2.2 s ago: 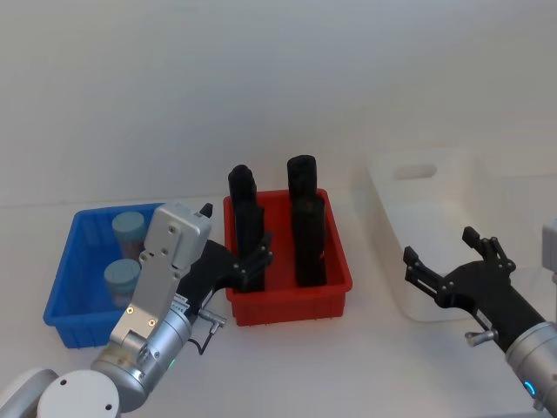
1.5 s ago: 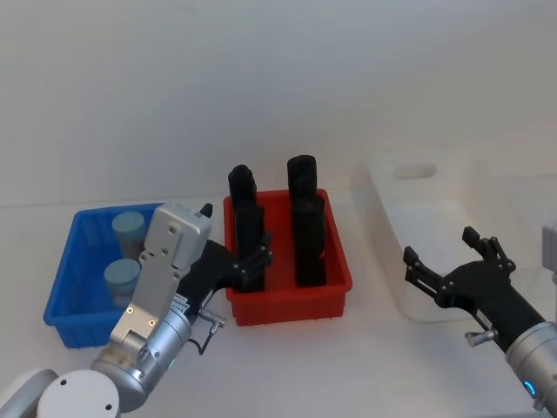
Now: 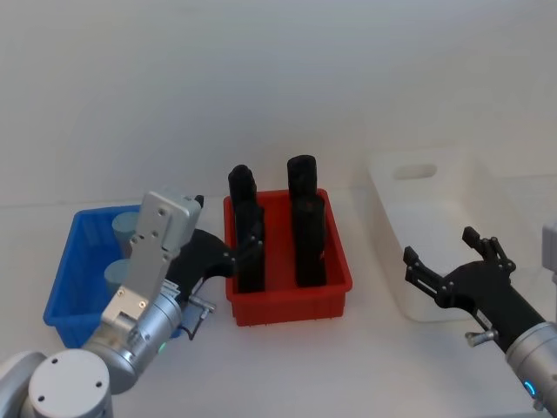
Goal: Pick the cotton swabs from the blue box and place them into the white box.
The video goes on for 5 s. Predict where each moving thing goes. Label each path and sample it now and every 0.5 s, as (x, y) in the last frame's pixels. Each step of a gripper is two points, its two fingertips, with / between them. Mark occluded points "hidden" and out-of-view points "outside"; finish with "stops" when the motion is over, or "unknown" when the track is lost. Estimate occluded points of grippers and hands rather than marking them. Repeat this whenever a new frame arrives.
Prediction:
cotton swab jar with blue lid: (125, 286) (125, 286) (125, 286) (125, 286) (126, 286) (126, 286) (127, 283) (128, 275) (138, 251) (166, 222) (208, 214)
robot's left gripper: (199, 203)/(254, 229) (163, 207)/(217, 225) (127, 224)/(179, 235) (106, 240)/(158, 248) (97, 255)/(148, 262) (96, 263)/(146, 269) (103, 267)/(142, 271) (108, 260)/(141, 265) (116, 224)/(150, 232) (149, 191)/(182, 204) (196, 180)/(227, 198)

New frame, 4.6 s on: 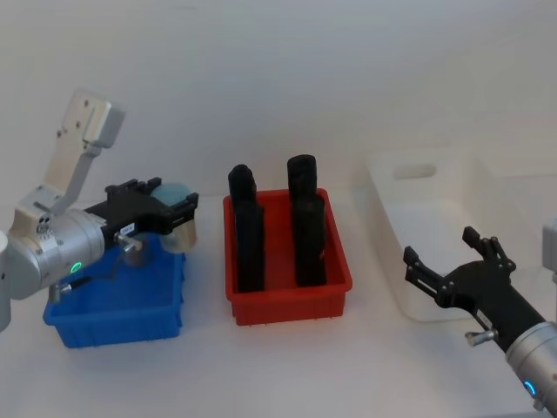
cotton swab jar with blue lid: (174, 218) (217, 212) (227, 213) (238, 213) (241, 213) (241, 213) (241, 213) (241, 213) (238, 213) (233, 213) (239, 212)
robot's left gripper: (158, 187)/(190, 201) (205, 179)/(234, 197) (223, 177)/(252, 198) (229, 177)/(257, 198) (231, 177)/(259, 198) (231, 177)/(259, 198) (231, 177)/(259, 198) (231, 177)/(259, 198) (231, 177)/(259, 198) (227, 174)/(263, 201) (224, 172)/(266, 204)
robot's right gripper: (408, 252)/(464, 232) (408, 252)/(464, 232) (392, 255)/(447, 232) (336, 265)/(387, 234) (279, 274)/(326, 236) (257, 267)/(302, 228) (236, 257)/(281, 219) (215, 252)/(258, 214) (207, 243)/(237, 216) (203, 240)/(231, 215) (210, 236)/(239, 212)

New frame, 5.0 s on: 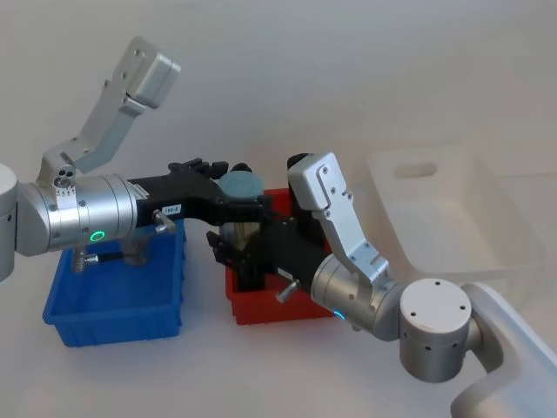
cotton swab jar with blue lid: (239, 212) (280, 200) (355, 186) (445, 184) (482, 200) (485, 223) (474, 248) (466, 268) stops
robot's left gripper: (224, 172)/(266, 204) (224, 172)/(266, 204) (224, 172)/(266, 204) (224, 172)/(266, 204) (224, 172)/(266, 204) (224, 172)/(266, 204) (224, 172)/(266, 204) (224, 172)/(266, 204) (224, 172)/(266, 204) (223, 179)/(267, 211) (220, 188)/(268, 221)
robot's right gripper: (210, 236)/(239, 212) (246, 222)/(277, 201) (319, 202)/(353, 186) (415, 194)/(451, 185) (459, 209)/(494, 202) (455, 216)/(506, 207) (458, 210)/(510, 200) (461, 204)/(515, 194) (462, 203)/(516, 193) (452, 212)/(506, 200) (432, 230)/(487, 214)

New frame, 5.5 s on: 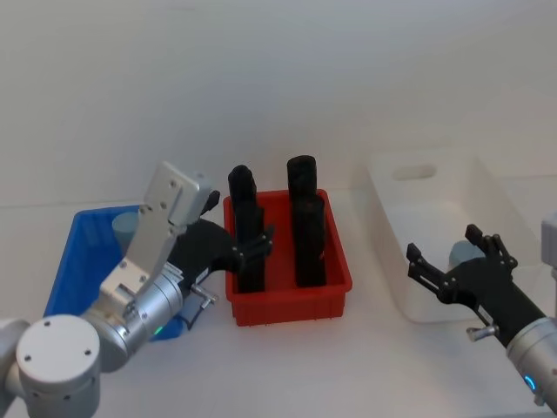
robot's left gripper: (215, 200)/(267, 230) (209, 211)/(265, 238) stops
robot's right gripper: (410, 250)/(467, 230) (407, 252)/(464, 232) (408, 252)/(464, 232) (408, 252)/(464, 232) (407, 252)/(464, 232) (389, 252)/(441, 229) (355, 245)/(402, 217) (323, 235)/(365, 206) (301, 233)/(340, 203) (291, 228)/(317, 207) (297, 217)/(314, 203)

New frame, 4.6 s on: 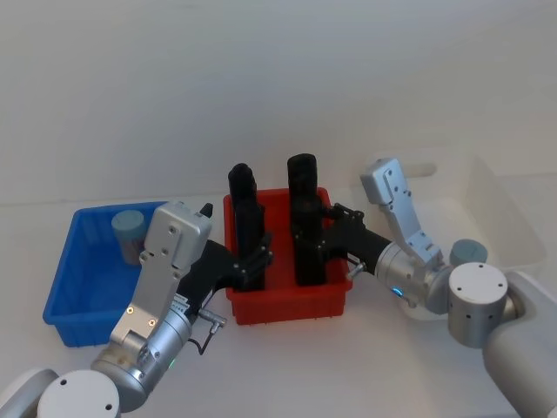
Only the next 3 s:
black roll of bags: (308, 240) (311, 228) (342, 191) (373, 153) (414, 166) (424, 209) (431, 229)
robot's right gripper: (292, 227)/(315, 208) (298, 211)/(315, 197) (316, 167)/(336, 154) (365, 134)/(389, 123) (407, 140)/(433, 131) (410, 159)/(447, 146) (405, 164)/(460, 145)

